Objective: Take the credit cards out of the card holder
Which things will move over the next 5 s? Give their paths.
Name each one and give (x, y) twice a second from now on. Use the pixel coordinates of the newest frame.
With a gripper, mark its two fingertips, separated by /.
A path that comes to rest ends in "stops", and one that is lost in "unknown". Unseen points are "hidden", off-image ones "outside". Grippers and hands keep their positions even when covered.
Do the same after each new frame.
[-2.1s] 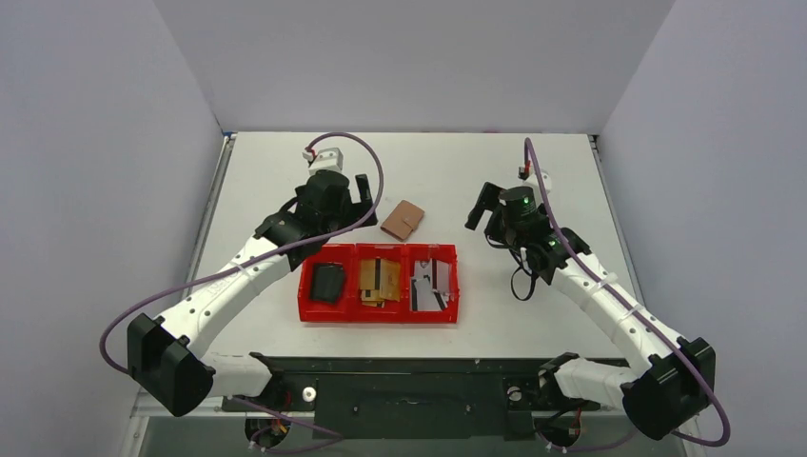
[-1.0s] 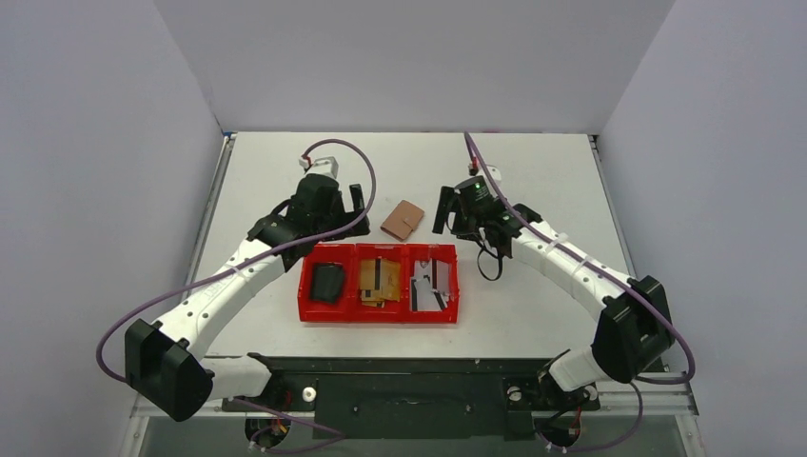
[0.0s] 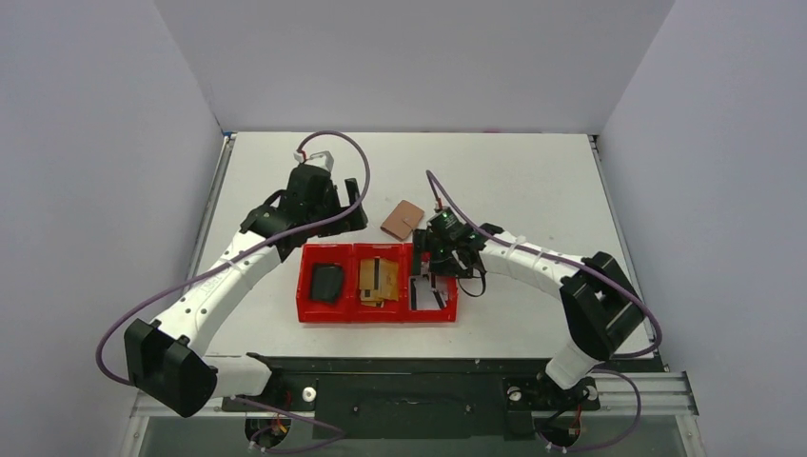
red three-compartment bin: (377, 284) (318, 287) (274, 289) (266, 288) stops
brown leather card holder: (402, 220) hidden hidden (402, 220) (402, 220) (402, 220) (403, 221) (405, 226) (429, 256) (429, 263) (427, 269)
robot's left gripper: (330, 225)/(366, 218) (311, 214)/(347, 204) (299, 197)/(334, 184) (298, 195)/(333, 182) (303, 211)/(338, 198) (307, 220)/(341, 207) (309, 227)/(342, 214) (325, 237)/(359, 225) (366, 249)/(394, 243) (405, 261)/(412, 260) (420, 268)/(420, 268)
robot's right gripper: (411, 273)/(444, 277) (349, 260)/(381, 264) (298, 243)/(328, 250) (357, 195)/(388, 203) (397, 206)/(415, 207) (398, 210)/(409, 210) (401, 218)/(406, 218) (411, 221)/(411, 221) (433, 251)/(433, 251) (430, 268)/(430, 268) (427, 269)/(427, 269)

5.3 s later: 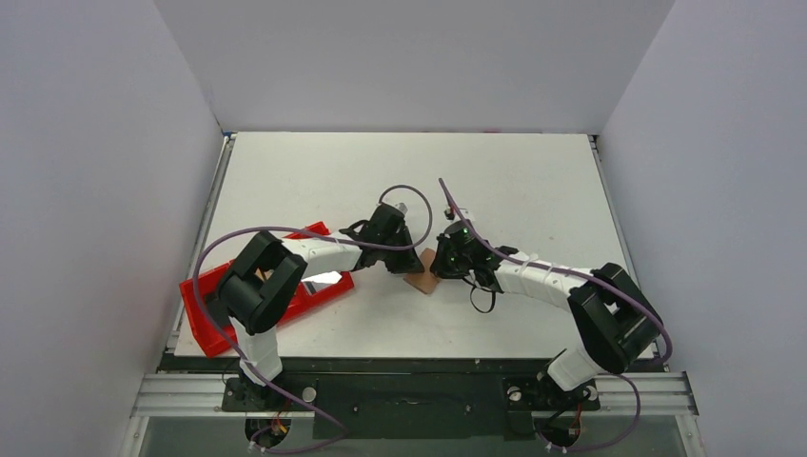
brown leather card holder: (426, 273) (426, 268) (431, 267) (431, 269) (439, 270) (441, 270) (441, 270) (441, 270) (442, 270) (445, 271) (449, 273)
robot's left gripper: (423, 269)/(423, 269) (422, 267)/(422, 267) (403, 260)/(406, 259) (401, 256)/(404, 256) (413, 261)/(416, 260) (424, 257)/(427, 257) (423, 261)/(430, 261) (428, 266)/(434, 266) (437, 268)/(440, 268) (449, 268)/(461, 267) (461, 272)/(479, 269)
robot's right gripper: (431, 268)/(431, 268) (443, 264)/(443, 264) (441, 244)/(441, 244) (455, 244)/(455, 244) (481, 276)/(481, 276) (483, 275)/(483, 275) (482, 274)/(482, 274) (481, 273)/(481, 273) (481, 273)/(481, 273) (484, 260)/(493, 263) (493, 259)/(502, 261)

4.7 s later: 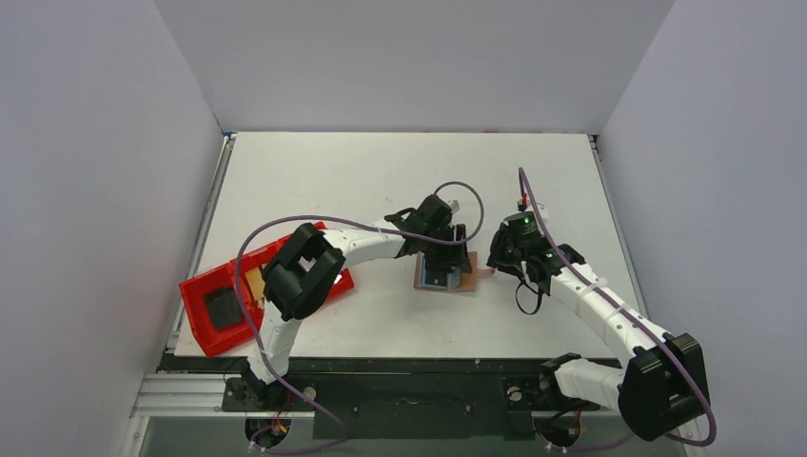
robot's left gripper: (455, 271)/(471, 269) (461, 272)/(479, 269) (458, 265)/(478, 261) (455, 256)/(473, 251) (464, 261)/(481, 254) (462, 259)/(479, 251) (435, 258)/(453, 252) (429, 257)/(431, 257) (433, 266)/(433, 266) stops
robot's right gripper: (490, 259)/(500, 262) (492, 258)/(494, 259) (472, 265)/(472, 265) (459, 265)/(459, 265) (450, 273)/(450, 273) (463, 275)/(463, 275) (460, 277)/(460, 277) (456, 271)/(457, 271) stops

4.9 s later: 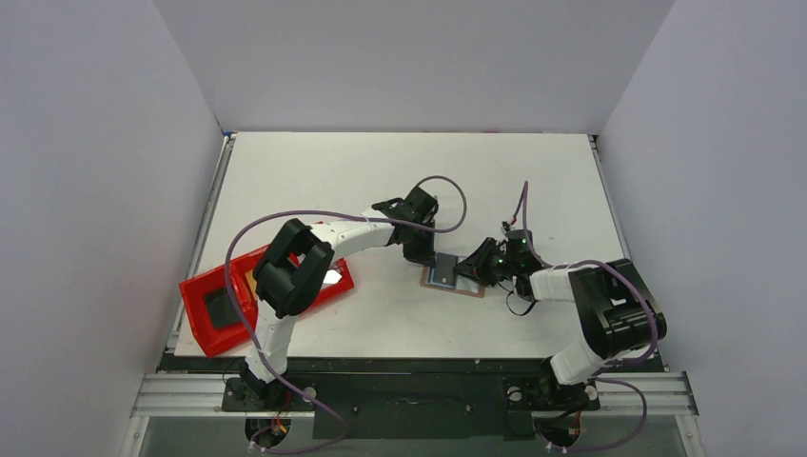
black credit card: (445, 269) (447, 269) (449, 269) (451, 269) (452, 269) (452, 270) (457, 272) (462, 273) (466, 273) (475, 274) (484, 271)
robot's right gripper: (455, 268)/(456, 270) (452, 268)/(453, 269) (456, 268)/(457, 270) (459, 269)/(460, 270) (462, 270)/(463, 271) (462, 271)/(462, 271) (472, 272)/(472, 272) (471, 270)/(473, 273) (465, 269)/(466, 271) (478, 271)/(478, 271) (489, 267)/(489, 267)

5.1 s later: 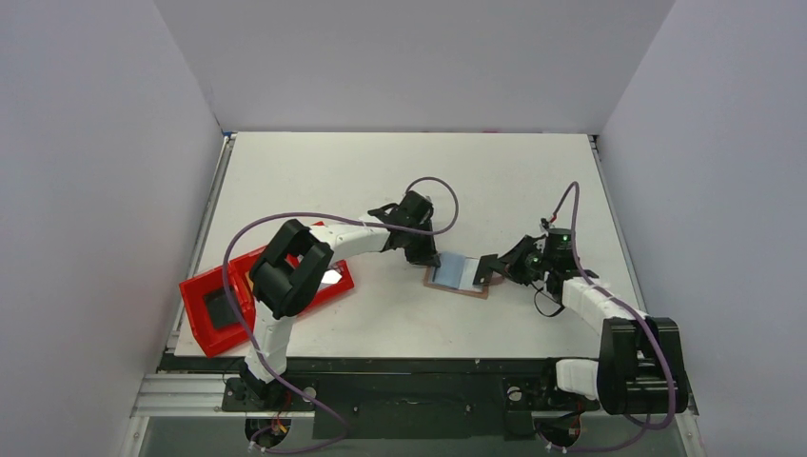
black credit card: (485, 270) (467, 243) (431, 216) (421, 212) (404, 222) (397, 228) (385, 230) hidden hidden hidden hidden
robot's left gripper: (439, 264)/(439, 264) (416, 252)/(427, 249) (407, 233)/(414, 226) (401, 227)/(405, 218) (399, 222)/(403, 215) (401, 221)/(401, 221) (347, 225)/(347, 225) (257, 261)/(257, 261) (220, 273)/(220, 273) (209, 290)/(209, 290) (207, 293)/(220, 290)
robot's right gripper: (489, 265)/(489, 265) (470, 238)/(470, 238) (435, 209)/(435, 209) (425, 208)/(425, 208) (410, 217)/(410, 217) (405, 213)/(410, 226) (414, 222)/(433, 235) (420, 239)/(441, 249) (419, 258)/(442, 265) (417, 264)/(441, 270) (417, 264)/(441, 270)

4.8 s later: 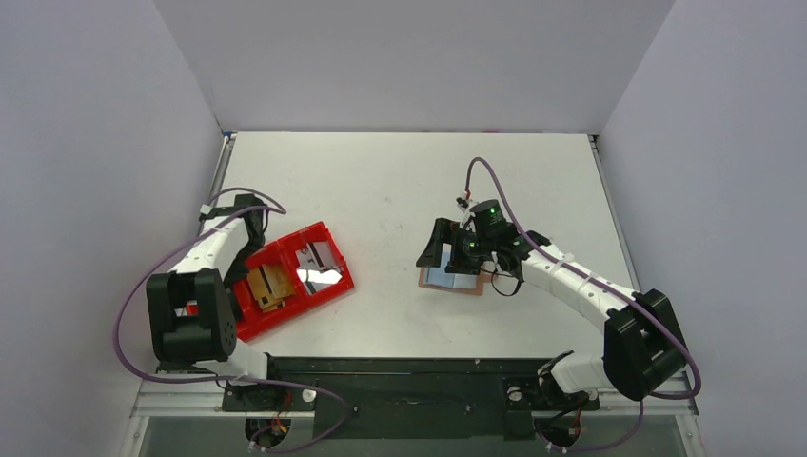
brown leather card holder: (451, 273) (451, 273) (451, 273) (451, 273) (451, 273) (446, 273) (438, 273) (429, 273) stops
robot's left gripper: (208, 293)/(217, 291) (220, 285)/(236, 280) (314, 244)/(332, 239) (383, 244)/(398, 241) (393, 251)/(407, 247) (397, 254)/(411, 250) (407, 261)/(416, 259) (416, 271)/(422, 269) (420, 272)/(420, 272) (426, 265)/(433, 263) (437, 267)/(446, 265)
robot's right gripper: (417, 264)/(441, 270) (420, 264)/(445, 270) (432, 260)/(459, 267) (431, 263)/(451, 268) (436, 264)/(454, 269) (435, 266)/(437, 267) (424, 270)/(424, 270) (424, 270)/(424, 270) (425, 270)/(432, 272) (437, 251)/(450, 255) (457, 246)/(471, 251)

